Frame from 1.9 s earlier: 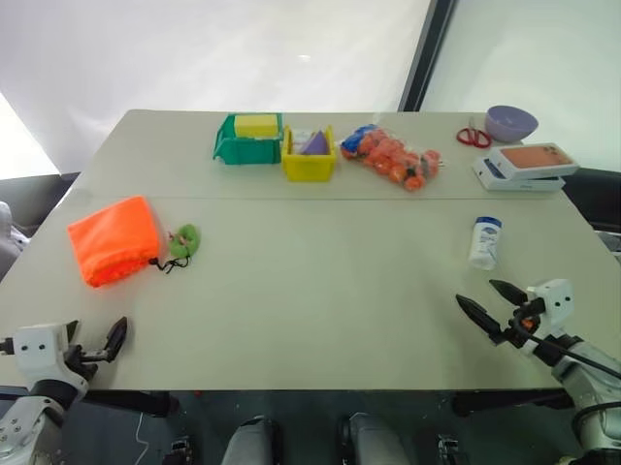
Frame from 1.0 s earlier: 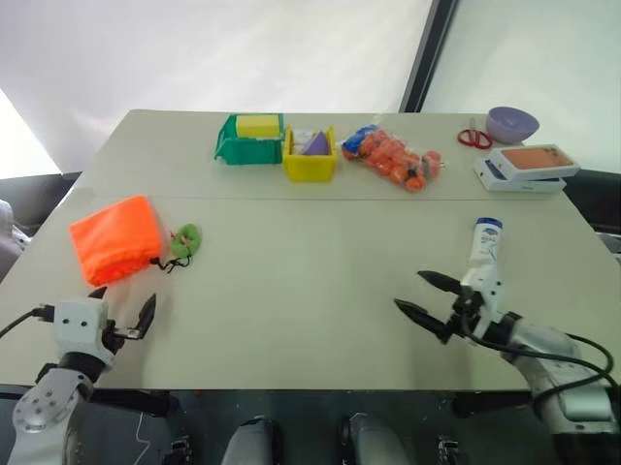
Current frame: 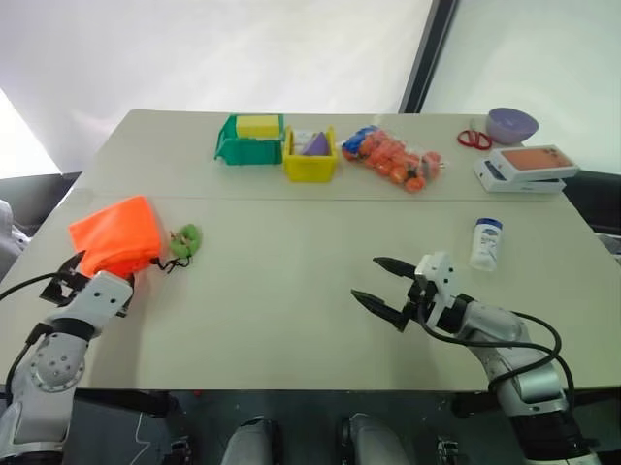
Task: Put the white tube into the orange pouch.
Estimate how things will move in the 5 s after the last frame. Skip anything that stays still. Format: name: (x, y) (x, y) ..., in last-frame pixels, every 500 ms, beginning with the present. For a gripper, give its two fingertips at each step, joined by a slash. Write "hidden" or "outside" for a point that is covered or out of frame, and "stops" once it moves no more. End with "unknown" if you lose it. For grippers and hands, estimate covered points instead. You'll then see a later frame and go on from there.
orange drawstring pouch: (115, 241) (115, 240) (128, 241) (209, 254) (248, 268) stops
white tube with blue cap: (484, 243) (484, 243) (484, 243) (483, 243) (479, 242) (469, 248) (395, 272) (328, 304) (294, 314) (287, 308) (279, 296)
green drawstring ring: (184, 241) (184, 241) (186, 242) hidden (290, 258) stops
left gripper: (85, 250)/(133, 273) (93, 254)/(124, 270) (135, 256)/(148, 264) (243, 248)/(249, 251) (263, 275)/(268, 278) (248, 292)/(251, 294) (249, 287)/(252, 289) (249, 287)/(251, 290) (250, 289)/(251, 292) (253, 290)/(255, 293) (268, 294)/(271, 297)
right gripper: (350, 290)/(373, 259) (349, 290)/(372, 259) (378, 266)/(408, 242) (450, 242)/(485, 236) (459, 244)/(494, 242) (448, 249)/(478, 246) (388, 284)/(411, 271) (329, 322)/(346, 300) (296, 333)/(313, 307) (289, 326)/(305, 301) (279, 313)/(295, 290)

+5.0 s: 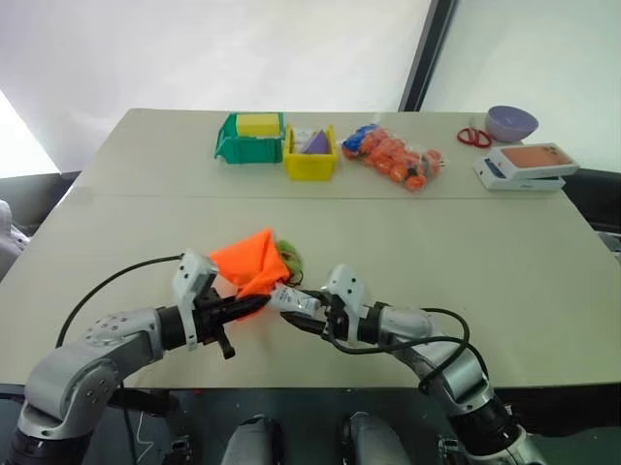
orange drawstring pouch: (248, 271) (252, 277) (242, 277) (235, 284) (232, 287) (223, 287) (206, 293) (201, 296) (210, 293) (222, 288) (228, 288)
white tube with blue cap: (279, 296) (269, 285) (247, 269) (240, 275) (238, 278) (228, 280) (211, 291) (207, 297) (214, 294) hidden hidden
green drawstring ring: (286, 258) (283, 259) (278, 258) (278, 257) (276, 257) (276, 257) (263, 270) (258, 274) (286, 263) (333, 240) (342, 233)
left gripper: (268, 294)/(271, 297) (276, 299)/(278, 302) (266, 293)/(270, 296) (248, 303)/(251, 306) (242, 307)/(245, 309) (230, 313)/(233, 316) (187, 317)/(189, 319) (172, 301)/(189, 314) (186, 296)/(207, 313) (235, 270)/(252, 293) (256, 258)/(270, 289)
right gripper: (279, 313)/(295, 290) (275, 302)/(288, 278) (260, 284)/(266, 263) (248, 298)/(267, 264) (248, 299)/(261, 280) (246, 290)/(251, 285) (269, 265)/(276, 255) (262, 270)/(269, 265) (294, 259)/(299, 256) (345, 238)/(350, 235) (353, 231)/(357, 228)

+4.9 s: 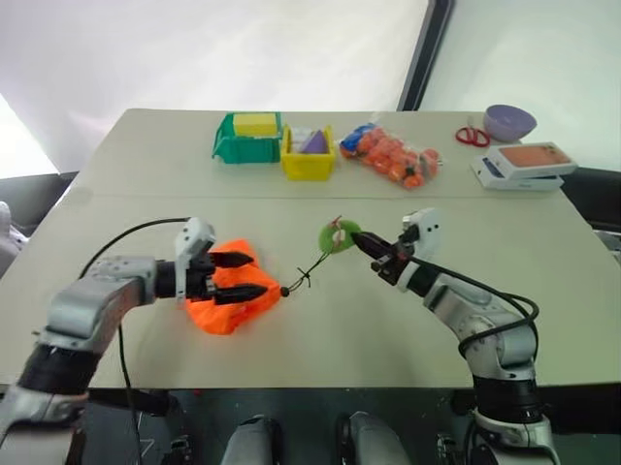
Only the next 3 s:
green drawstring ring: (340, 236) (350, 219) (342, 217) (334, 214) (340, 222) (347, 232) (354, 242)
left gripper: (254, 259)/(269, 289) (265, 257)/(276, 290) (278, 265)/(285, 293) (292, 274)/(295, 295) (288, 273)/(291, 297) (279, 275)/(281, 303) (270, 278)/(272, 308)
right gripper: (350, 234)/(355, 232) (362, 217)/(367, 215) (354, 215)/(359, 213) (346, 212)/(351, 210) (356, 212)/(364, 210) (367, 212)/(381, 210) (378, 212)/(397, 210)

